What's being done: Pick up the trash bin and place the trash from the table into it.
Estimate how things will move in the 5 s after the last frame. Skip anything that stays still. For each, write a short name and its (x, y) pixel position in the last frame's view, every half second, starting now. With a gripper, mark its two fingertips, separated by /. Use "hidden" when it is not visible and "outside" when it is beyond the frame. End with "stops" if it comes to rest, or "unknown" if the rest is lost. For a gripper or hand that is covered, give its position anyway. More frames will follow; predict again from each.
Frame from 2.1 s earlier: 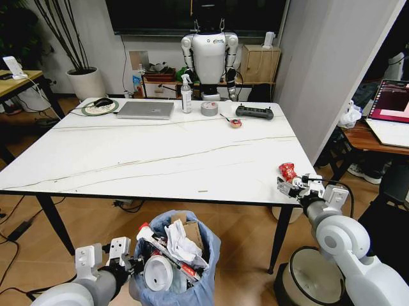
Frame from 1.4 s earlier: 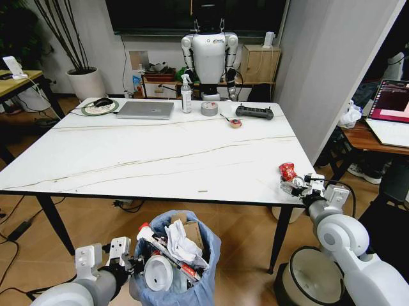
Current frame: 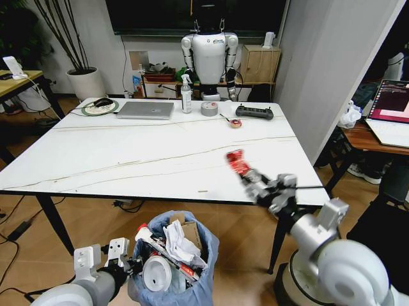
crushed red soda can: (242, 167) (214, 200) (187, 232) (190, 251) (183, 247) (185, 246) (187, 246) (187, 246) (188, 247) (187, 248) (186, 245)
robot's left gripper: (144, 255)/(144, 255) (143, 255)/(143, 255) (144, 253)/(144, 253) (145, 252)/(145, 252) (145, 251)/(146, 251) (145, 252)/(145, 252) (145, 252)/(145, 252) (146, 252)/(146, 252) (146, 251)/(146, 250) (146, 250)/(146, 250) (144, 245)/(144, 245)
robot's right gripper: (252, 174)/(240, 175) (199, 209)/(188, 223) (202, 229)/(193, 246) (205, 248)/(196, 263) (211, 238)/(197, 261) (215, 231)/(196, 261) (227, 202)/(204, 223) (269, 191)/(240, 195) (274, 196)/(244, 196) (289, 198)/(258, 197) (304, 211)/(274, 209)

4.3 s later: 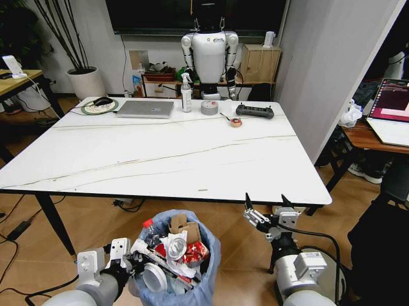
crushed red soda can: (188, 251) (187, 245) (185, 246) (187, 246) (184, 244) (182, 244) (181, 245) (182, 245) (178, 247) (172, 248) (164, 253)
trash bin with blue liner: (176, 262) (174, 257) (174, 256) (174, 256) (171, 254) (169, 253) (167, 252) (167, 252) (163, 254) (158, 254) (150, 259)
robot's left gripper: (145, 251)/(145, 251) (144, 247)/(144, 247) (142, 244)/(142, 244) (143, 246)/(143, 246) (141, 242)/(141, 242) (134, 243)/(134, 243) (136, 240)/(136, 240) (138, 240)/(138, 240) (136, 242)/(136, 242) (128, 244)/(128, 244) (124, 252)/(124, 252)
robot's right gripper: (280, 196)/(250, 196) (298, 204)/(267, 203) (315, 218)/(285, 216) (321, 219)/(290, 216) (316, 217)/(286, 214) (310, 214)/(281, 211) (312, 215)/(283, 212) (310, 215)/(281, 212) (309, 217)/(280, 213) (307, 218)/(279, 213) (305, 217)/(277, 213)

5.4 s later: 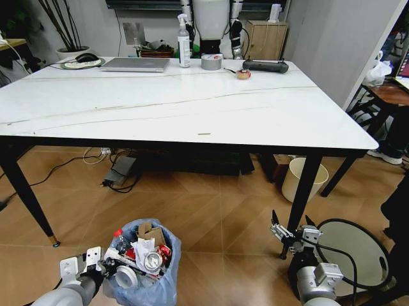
robot's left gripper: (116, 258)/(116, 258) (114, 261)/(114, 261) (114, 260)/(115, 260) (114, 260)/(114, 260) (111, 259)/(111, 259) (117, 258)/(117, 258) (117, 257)/(117, 257) (115, 261)/(115, 260) (115, 262)/(115, 262) (110, 261)/(117, 260) (103, 260)/(123, 257)

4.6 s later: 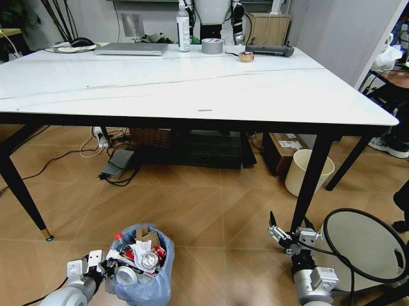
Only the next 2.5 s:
robot's left gripper: (109, 261)/(119, 259) (99, 261)/(123, 256) (98, 255)/(125, 250) (96, 206)/(127, 206) (106, 195)/(137, 199) (109, 196)/(140, 200)
robot's right gripper: (302, 218)/(273, 214) (301, 218)/(273, 215) (302, 217)/(273, 214) (308, 215)/(279, 210) (310, 213)/(280, 208) (312, 211)/(281, 206)

